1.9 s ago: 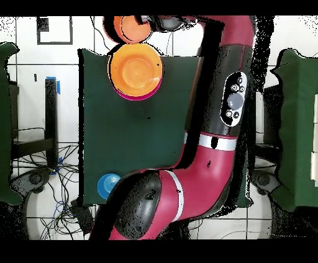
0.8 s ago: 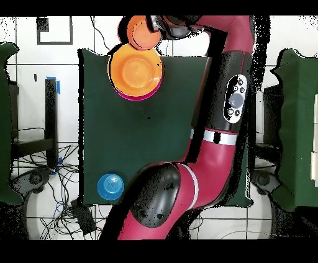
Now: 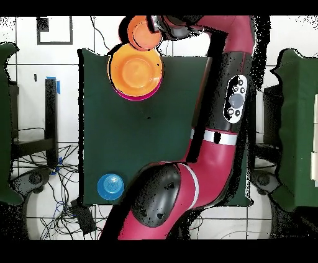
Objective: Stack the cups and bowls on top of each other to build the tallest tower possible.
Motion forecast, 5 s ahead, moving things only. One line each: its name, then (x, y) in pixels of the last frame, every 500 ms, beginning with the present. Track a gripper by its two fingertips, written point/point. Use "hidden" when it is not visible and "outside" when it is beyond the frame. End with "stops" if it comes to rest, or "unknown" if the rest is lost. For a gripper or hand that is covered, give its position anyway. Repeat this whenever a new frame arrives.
red-orange cup: (145, 33) (144, 34) (145, 43) (142, 56) (139, 62) stops
gripper: (159, 25)/(159, 25) (157, 26)/(157, 26) (157, 26)/(158, 26) (152, 27)/(163, 25) (151, 27)/(163, 24) (151, 27)/(163, 24) (151, 27)/(162, 24) (148, 27)/(159, 25) (148, 25)/(159, 22) (152, 12)/(163, 9) (153, 11)/(164, 8)

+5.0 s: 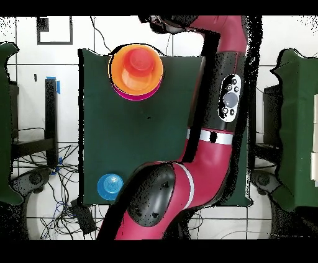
gripper: (153, 11)/(165, 7) (152, 12)/(163, 9) (150, 15)/(162, 12) (148, 25)/(159, 21) (144, 26)/(156, 22) (144, 25)/(156, 21) (149, 33)/(160, 29) (149, 45)/(160, 41) (148, 49)/(159, 45) (147, 46)/(157, 42) (147, 43)/(157, 38)

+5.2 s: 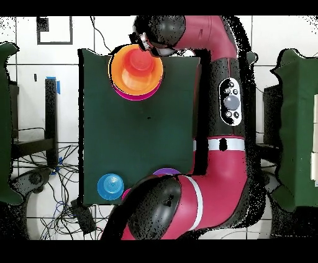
gripper: (147, 42)/(157, 38) (147, 41)/(157, 37) (147, 39)/(157, 34) (147, 44)/(157, 39) (144, 54)/(154, 49) (143, 59)/(152, 55) (146, 59)/(155, 54) (146, 57)/(156, 53) (144, 56)/(154, 51) (141, 60)/(150, 55) (141, 56)/(150, 51)

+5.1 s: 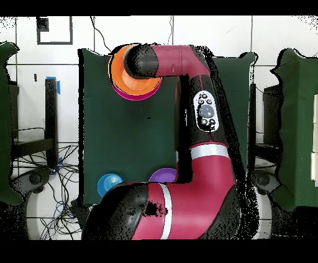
red-orange cup: hidden hidden hidden hidden hidden hidden hidden hidden (137, 66) (137, 70) (138, 74)
gripper: (143, 55)/(152, 50) (142, 56)/(152, 52) (144, 58)/(153, 54) (143, 58)/(153, 54) (144, 58)/(153, 54) (145, 57)/(150, 54) (146, 55)/(146, 55) (146, 55)/(146, 55) (148, 62)/(148, 62) (150, 68)/(150, 68) (150, 70)/(150, 70)

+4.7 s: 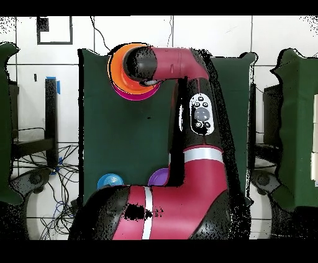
gripper: (150, 68)/(150, 68) (150, 70)/(150, 70) (150, 70)/(150, 70) (143, 71)/(152, 67) (141, 70)/(151, 66) (141, 70)/(151, 66) (144, 70)/(155, 67) (158, 68)/(170, 65) (184, 68)/(197, 66) (197, 80)/(210, 78) (198, 92)/(210, 89)

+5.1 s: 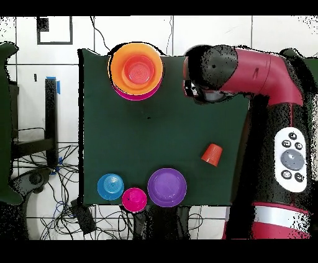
gripper: (198, 92)/(210, 90) (202, 97)/(214, 95) (210, 101)/(221, 99) (208, 112)/(218, 109) (202, 132)/(213, 130) (198, 144)/(209, 144) (191, 156)/(202, 157) (180, 161)/(190, 163) (164, 162)/(174, 163) (156, 161)/(165, 163) (157, 163)/(166, 165)

